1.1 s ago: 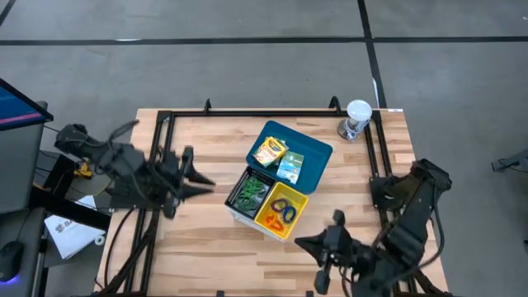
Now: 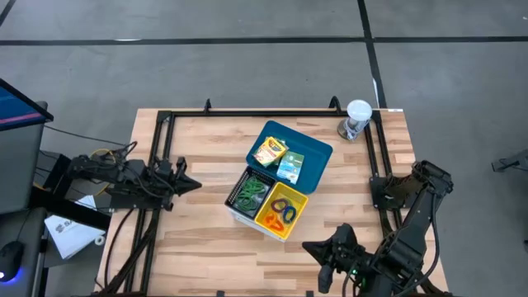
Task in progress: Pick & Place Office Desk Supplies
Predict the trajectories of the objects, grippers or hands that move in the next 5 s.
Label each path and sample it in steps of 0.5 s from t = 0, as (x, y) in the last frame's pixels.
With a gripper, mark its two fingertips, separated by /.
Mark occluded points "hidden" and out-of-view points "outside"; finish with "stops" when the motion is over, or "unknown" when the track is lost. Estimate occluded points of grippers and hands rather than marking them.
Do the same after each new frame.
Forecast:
robot's left gripper: (202, 185)/(202, 185) (207, 186)/(207, 186) (209, 183)/(209, 183) (211, 185)/(211, 185) (212, 177)/(212, 177) stops
robot's right gripper: (303, 244)/(303, 244) (300, 246)/(300, 246) (293, 247)/(293, 247) (235, 226)/(235, 226) (232, 204)/(232, 204) (261, 187)/(261, 187) (310, 172)/(310, 172) (326, 167)/(326, 167) (326, 178)/(326, 178) stops

